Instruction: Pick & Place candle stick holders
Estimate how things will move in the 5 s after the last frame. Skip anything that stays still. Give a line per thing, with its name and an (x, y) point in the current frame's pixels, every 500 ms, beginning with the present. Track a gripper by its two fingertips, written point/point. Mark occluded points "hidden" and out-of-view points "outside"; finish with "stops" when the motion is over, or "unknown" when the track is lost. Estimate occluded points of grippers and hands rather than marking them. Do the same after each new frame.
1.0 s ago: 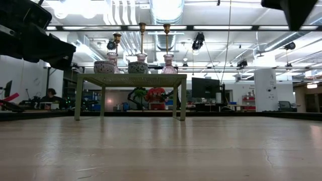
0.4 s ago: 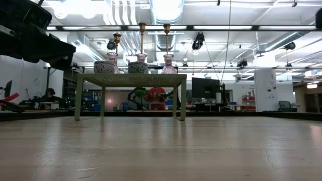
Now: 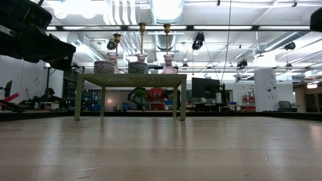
pink patterned candle jar: hidden hidden hidden hidden hidden hidden hidden (175, 47) (168, 62) (168, 67) (168, 68)
robot's right gripper: outside outside outside outside outside outside/(292, 71) (221, 37)/(211, 50) (169, 41)/(177, 49) (161, 59)/(171, 64) (162, 66)/(172, 70) (161, 66)/(172, 70)

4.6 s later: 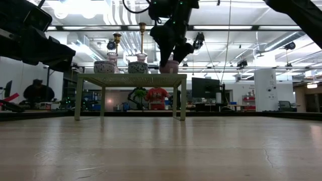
robot's right gripper: (162, 66)/(172, 70) (160, 65)/(172, 70) (169, 51)/(179, 57) (179, 27)/(182, 31) (199, 12)/(199, 12) (228, 29)/(228, 29) (241, 34)/(241, 34) (255, 26)/(255, 26) (257, 41)/(257, 41) (258, 47)/(258, 47) (258, 47)/(258, 47)

